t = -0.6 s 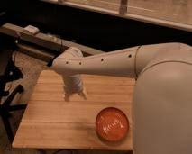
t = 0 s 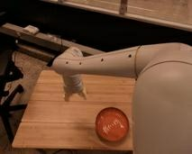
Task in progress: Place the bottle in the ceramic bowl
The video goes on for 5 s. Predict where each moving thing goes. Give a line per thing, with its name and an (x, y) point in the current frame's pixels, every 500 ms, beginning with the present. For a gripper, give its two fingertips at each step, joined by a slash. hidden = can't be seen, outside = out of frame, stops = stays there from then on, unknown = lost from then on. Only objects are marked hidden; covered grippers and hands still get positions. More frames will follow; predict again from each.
robot's right gripper: (68, 102)/(86, 100) (68, 102)/(86, 100) (68, 102)/(86, 100) (68, 102)/(87, 100) (68, 98)/(87, 96) (67, 91)/(85, 89) (65, 86)/(82, 83) (63, 85)/(79, 82) (60, 84)/(75, 81) (62, 84)/(76, 82) (65, 85)/(79, 84)

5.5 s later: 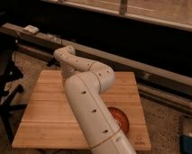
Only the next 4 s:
clear plastic bottle with white cap and label: hidden hidden (73, 85) (85, 95) (93, 105) (97, 112) (101, 118) (103, 121) (103, 121)
robot's right gripper: (64, 87)/(77, 86) (68, 86)/(71, 85) (74, 84)/(75, 84) (85, 90)/(86, 90) (96, 102)/(98, 103) (104, 112)/(105, 113) (104, 117)/(108, 119) (102, 117)/(117, 123) (100, 116)/(120, 124)

